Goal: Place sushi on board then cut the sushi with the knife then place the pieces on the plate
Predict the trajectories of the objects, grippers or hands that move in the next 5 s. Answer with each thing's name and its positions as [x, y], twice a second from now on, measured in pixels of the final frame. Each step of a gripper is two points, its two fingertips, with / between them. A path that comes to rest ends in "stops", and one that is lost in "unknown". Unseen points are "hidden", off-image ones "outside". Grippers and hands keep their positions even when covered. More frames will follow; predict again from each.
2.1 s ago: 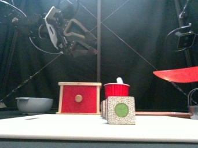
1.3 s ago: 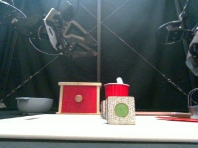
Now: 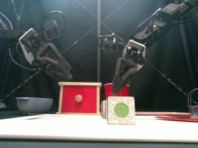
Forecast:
sushi piece with red centre: [109, 109] [109, 109] [109, 109] [125, 89] [138, 87] [145, 105] [147, 109] stops
right gripper: [114, 94]/[113, 94] [109, 102]/[107, 101] [112, 108]/[111, 107] [127, 90]/[125, 90] [139, 88]/[138, 88] [144, 104]/[143, 103] [138, 100]/[137, 100] [129, 91]/[127, 91] [115, 94]/[114, 94] [111, 100]/[109, 99] [116, 108]/[114, 107]

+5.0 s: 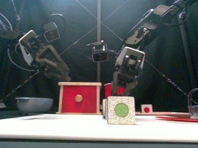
sushi piece with green centre: [112, 108] [137, 104] [162, 99] [165, 109] stops
sushi piece with red centre: [116, 110] [116, 110] [116, 110] [116, 110] [116, 110] [116, 110] [116, 110] [116, 109] [125, 107] [147, 101] [170, 95]
right gripper: [116, 108]/[114, 107] [140, 104]/[138, 103] [164, 99]/[162, 99] [166, 111]/[163, 110] [151, 92]/[150, 92] [133, 84]/[131, 84] [122, 93]/[119, 93] [117, 103]/[113, 102] [126, 107]/[123, 106] [148, 103]/[145, 102] [170, 98]/[168, 97]

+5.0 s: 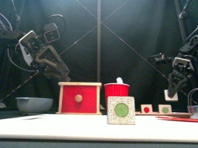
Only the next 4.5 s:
sushi piece with red centre: [171, 95] [175, 100] [179, 111] stops
sushi piece with green centre: [121, 110] [121, 110] [121, 110] [121, 110] [121, 110] [122, 110] [122, 109] [138, 89] [149, 89] [156, 98]
right gripper: [170, 98]/[169, 97] [174, 101]/[172, 100] [165, 93]/[163, 93] [148, 77]/[145, 80] [138, 79]/[133, 82] [130, 93]/[126, 93] [122, 107]/[118, 105] [136, 87]/[134, 88] [147, 89]/[146, 89] [154, 98]/[153, 97]

